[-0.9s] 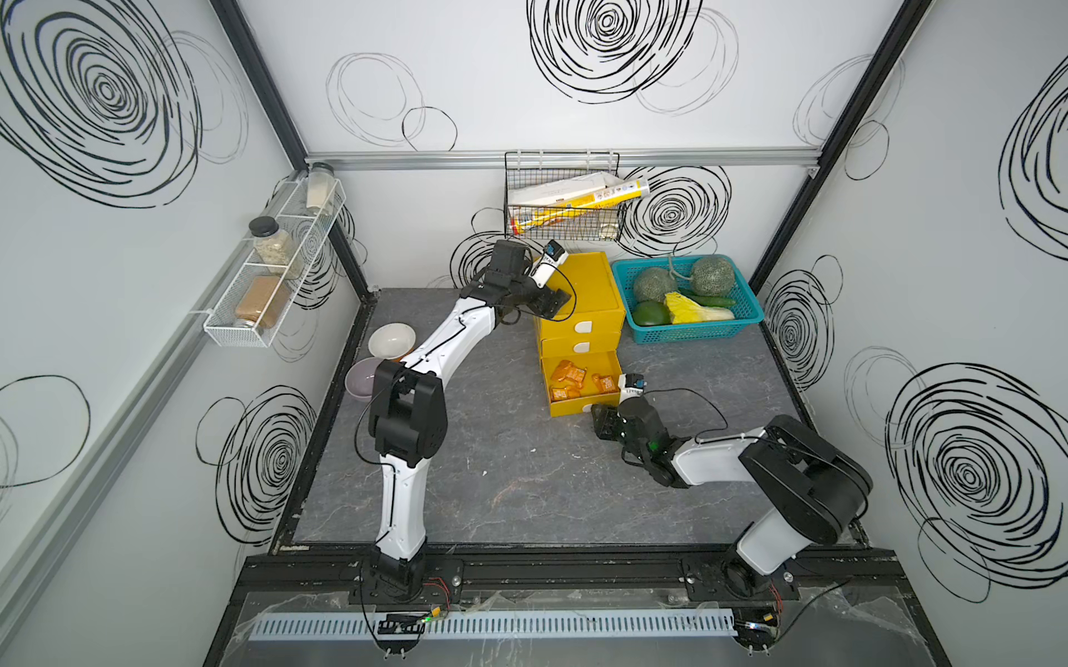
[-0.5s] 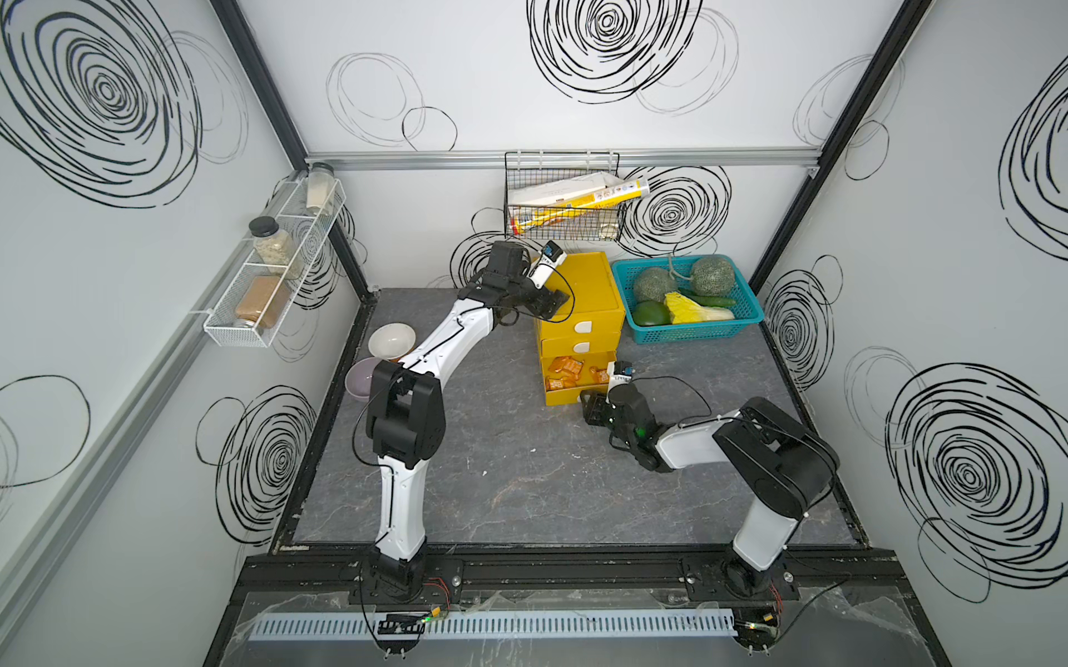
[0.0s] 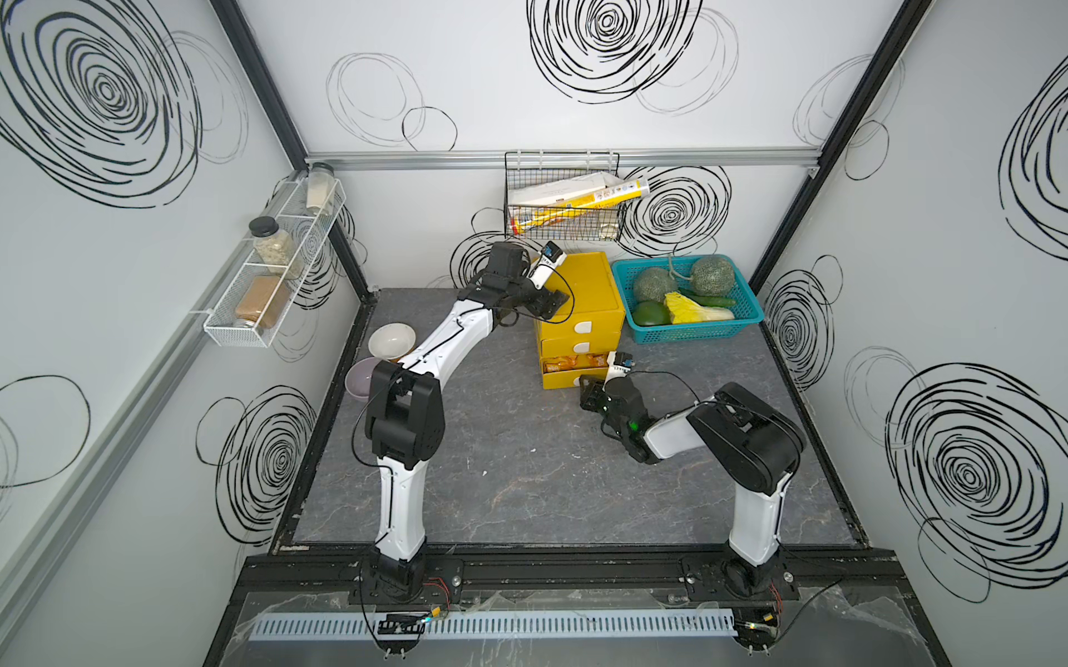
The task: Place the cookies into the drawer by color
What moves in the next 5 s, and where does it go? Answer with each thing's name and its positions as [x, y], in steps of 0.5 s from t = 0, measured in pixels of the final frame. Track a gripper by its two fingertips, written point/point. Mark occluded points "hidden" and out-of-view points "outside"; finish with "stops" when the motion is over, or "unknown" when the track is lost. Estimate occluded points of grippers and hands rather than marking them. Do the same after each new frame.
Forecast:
robot's left gripper: [543, 277]/[567, 298] [542, 277]/[566, 298] [541, 276]/[565, 297] [538, 278]/[563, 299] [516, 289]/[548, 313] [458, 323]/[496, 338] [435, 360]/[473, 369] [435, 376]/[473, 384] [428, 377]/[467, 382] stops
robot's right gripper: [580, 377]/[589, 379] [577, 370]/[584, 373] [573, 363]/[580, 366] [576, 368]/[584, 371] [594, 380]/[615, 384] [617, 366]/[655, 366] [664, 364]/[709, 364] [693, 377]/[740, 382] stops

